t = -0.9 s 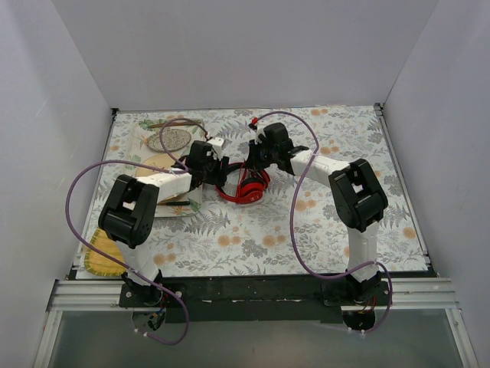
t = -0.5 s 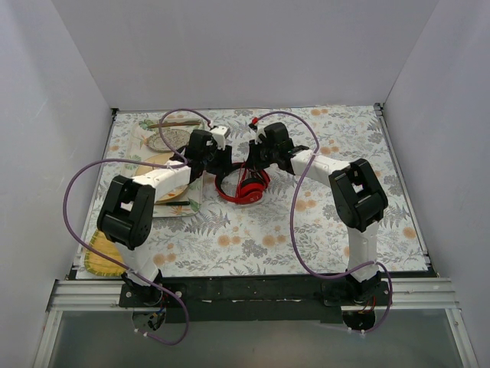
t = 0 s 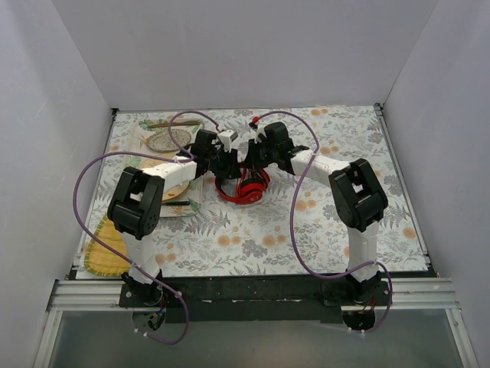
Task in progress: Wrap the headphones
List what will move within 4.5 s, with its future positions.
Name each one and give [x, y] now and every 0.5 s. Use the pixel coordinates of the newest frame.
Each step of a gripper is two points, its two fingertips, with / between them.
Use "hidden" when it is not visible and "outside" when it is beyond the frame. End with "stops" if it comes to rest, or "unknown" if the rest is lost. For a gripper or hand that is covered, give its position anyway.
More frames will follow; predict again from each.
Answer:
robot's left gripper: [237, 175]/[242, 176] [238, 175]/[239, 176] [238, 174]/[239, 175] [236, 172]/[237, 173] [238, 171]/[239, 171] [236, 174]/[238, 175] [234, 176]/[238, 178] [211, 162]/[233, 169] [158, 153]/[185, 156] [138, 183]/[166, 183]
robot's right gripper: [243, 165]/[243, 165] [246, 170]/[246, 170] [243, 174]/[243, 174] [242, 175]/[242, 175] [243, 177]/[243, 177] [244, 177]/[245, 176] [241, 164]/[244, 160] [273, 160]/[279, 158] [319, 161]/[344, 162] [325, 160]/[350, 164]

